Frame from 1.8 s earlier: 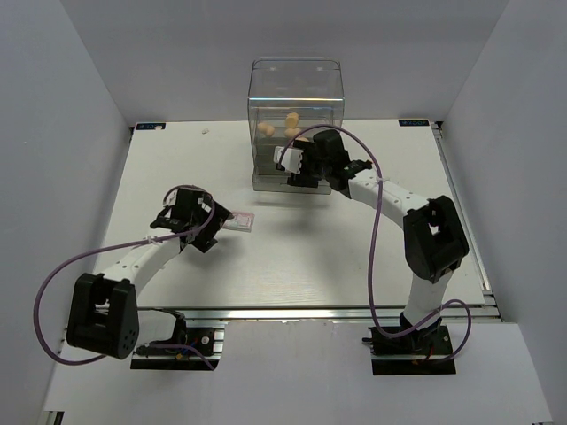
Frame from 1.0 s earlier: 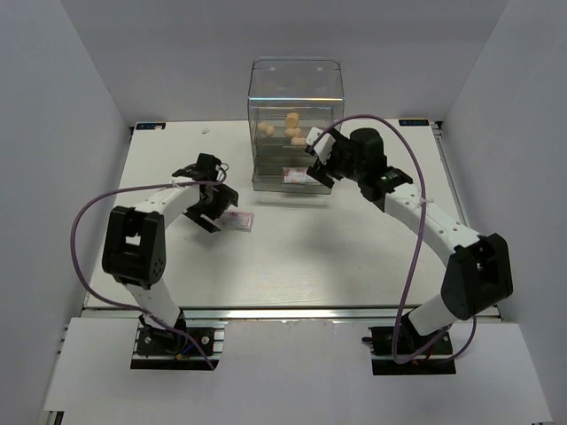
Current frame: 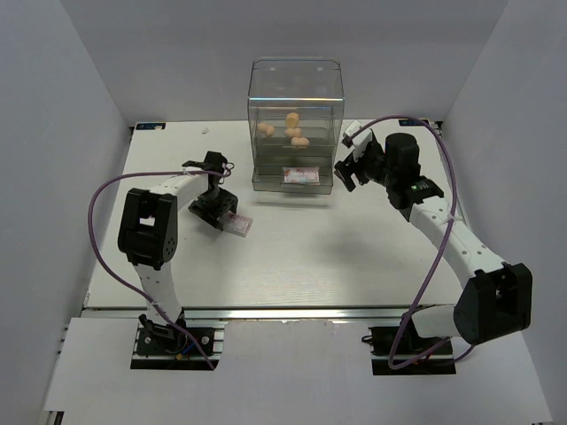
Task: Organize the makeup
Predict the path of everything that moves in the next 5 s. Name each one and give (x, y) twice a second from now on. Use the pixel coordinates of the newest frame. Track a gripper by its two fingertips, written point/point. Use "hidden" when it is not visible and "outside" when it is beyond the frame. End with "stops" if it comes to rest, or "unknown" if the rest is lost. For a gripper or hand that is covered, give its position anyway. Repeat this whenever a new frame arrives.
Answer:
pink makeup palette: (235, 224) (261, 206) (282, 182) (289, 166) (288, 172) (288, 172) hidden hidden hidden (289, 157) (289, 157)
pink makeup palette: (301, 175) (301, 175) (301, 175) (301, 175) (301, 175) (301, 175) hidden hidden hidden (302, 158) (302, 158)
clear acrylic drawer: (292, 174) (292, 174) (292, 174) (292, 174) (292, 174) (293, 173) (293, 165) (294, 154) stops
robot's left gripper: (221, 229)/(232, 214) (234, 213)/(246, 196) (270, 187)/(280, 170) (279, 174)/(285, 156) (281, 172)/(288, 149) (260, 162)/(260, 162) (217, 204)/(229, 192) (228, 217)/(239, 202) (253, 204)/(254, 203) (283, 188)/(285, 178) (285, 172)/(285, 161)
robot's right gripper: (335, 171)/(353, 151) (343, 173)/(362, 154) (361, 172)/(383, 156) (364, 181)/(386, 165) (358, 187)/(374, 173) (310, 213)/(310, 213) (292, 177)/(292, 177) (292, 162)/(293, 160) (305, 171)/(305, 171) (351, 182)/(354, 178) (357, 185)/(361, 180)

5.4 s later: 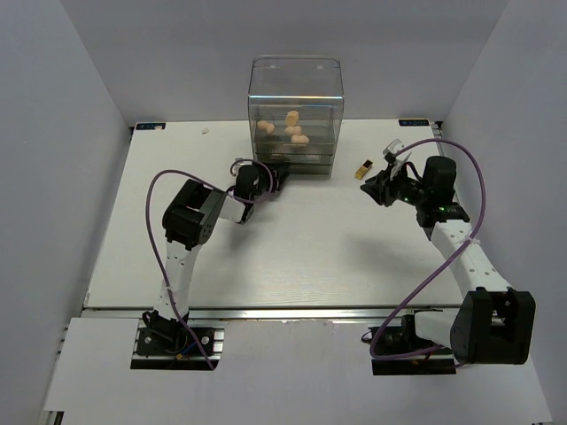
clear acrylic drawer: (294, 161) (294, 161) (294, 163) (293, 172) (292, 177) stops
robot's left gripper: (287, 171)/(288, 164) (289, 165)/(289, 165) (288, 167)/(288, 166) (287, 181)/(287, 181) (288, 190)/(289, 175) (286, 191)/(293, 174) (246, 197)/(266, 185) (206, 210)/(228, 196) (196, 220)/(219, 204) stops
robot's right gripper: (361, 186)/(365, 181) (361, 185)/(365, 180) (361, 186)/(366, 182) (360, 189)/(365, 184) (359, 193)/(369, 188) (361, 179)/(374, 177) (361, 157)/(380, 161) (353, 165)/(373, 169) (353, 166)/(373, 169) (357, 172)/(371, 173) (361, 173)/(367, 174)

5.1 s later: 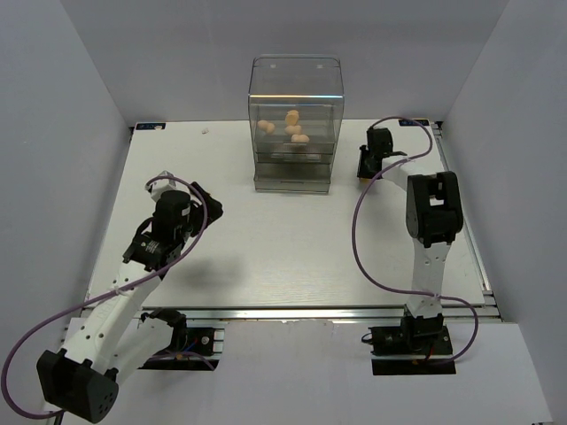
black and gold lipstick: (365, 172) (369, 163) hidden hidden (294, 175) stops
black and gold lipstick: hidden hidden hidden (201, 194) (201, 194) (201, 194) (201, 194) (200, 196) (222, 188) (264, 177) (285, 171)
robot's left gripper: (195, 220)/(218, 204) (197, 219)/(220, 203) (197, 224)/(219, 207) (195, 224)/(217, 207) (196, 225)/(218, 208) (190, 213)/(207, 194) (193, 205)/(211, 190) (199, 201)/(204, 197) (226, 188)/(230, 184) (267, 182)/(270, 177) (288, 167)/(288, 161)
robot's right gripper: (362, 174)/(368, 175) (368, 171)/(374, 168) (322, 187)/(324, 180) (295, 175)/(295, 168) (297, 176)/(299, 159) (310, 183)/(319, 162) (329, 196)/(341, 178) (331, 197)/(342, 179) (333, 195)/(345, 177) (337, 190)/(350, 174) (349, 187)/(365, 172)

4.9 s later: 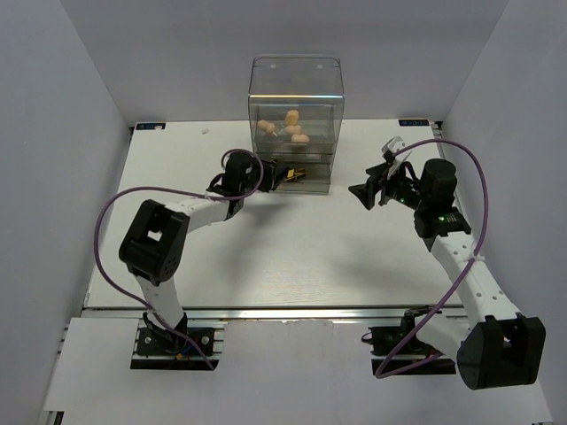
black and gold lipstick: (284, 172) (287, 167) (288, 167) (288, 167) (288, 167) hidden hidden hidden (313, 182) (313, 182) hidden
robot's left gripper: (286, 172)/(287, 166) (291, 170)/(291, 159) (294, 173)/(293, 148) (270, 172)/(271, 147) (233, 189)/(245, 166) (212, 211)/(224, 189) stops
robot's right gripper: (349, 186)/(365, 170) (351, 188)/(367, 173) (346, 201)/(356, 185) (331, 188)/(331, 188) (289, 172)/(289, 172) (270, 153)/(270, 153) (272, 162)/(272, 162) (288, 163)/(288, 163) (305, 170)/(305, 170) (303, 190)/(303, 190) (308, 202)/(308, 202)

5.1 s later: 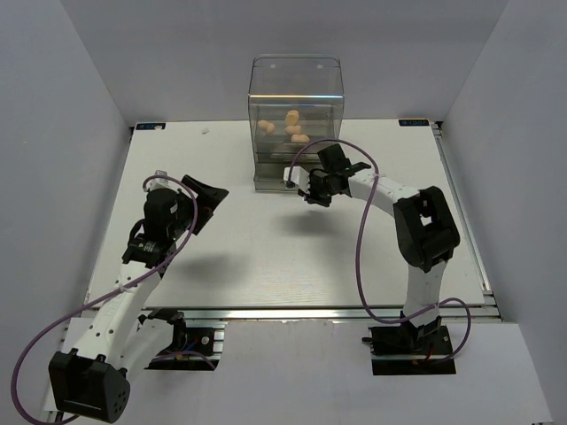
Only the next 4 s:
clear acrylic drawer: (292, 177) (292, 176) (295, 169) (294, 162) stops
robot's left gripper: (212, 211)/(226, 191) (211, 215)/(226, 195) (211, 217)/(226, 197) (211, 218)/(226, 198) (210, 218)/(226, 198) (218, 204)/(234, 189) (224, 194)/(240, 183) stops
robot's right gripper: (308, 202)/(308, 202) (302, 193)/(302, 190) (299, 188)/(300, 180) (297, 191)/(301, 169) (297, 198)/(302, 175) (307, 172)/(325, 153) (336, 170)/(361, 161) (356, 164)/(382, 162) (364, 168)/(390, 169)

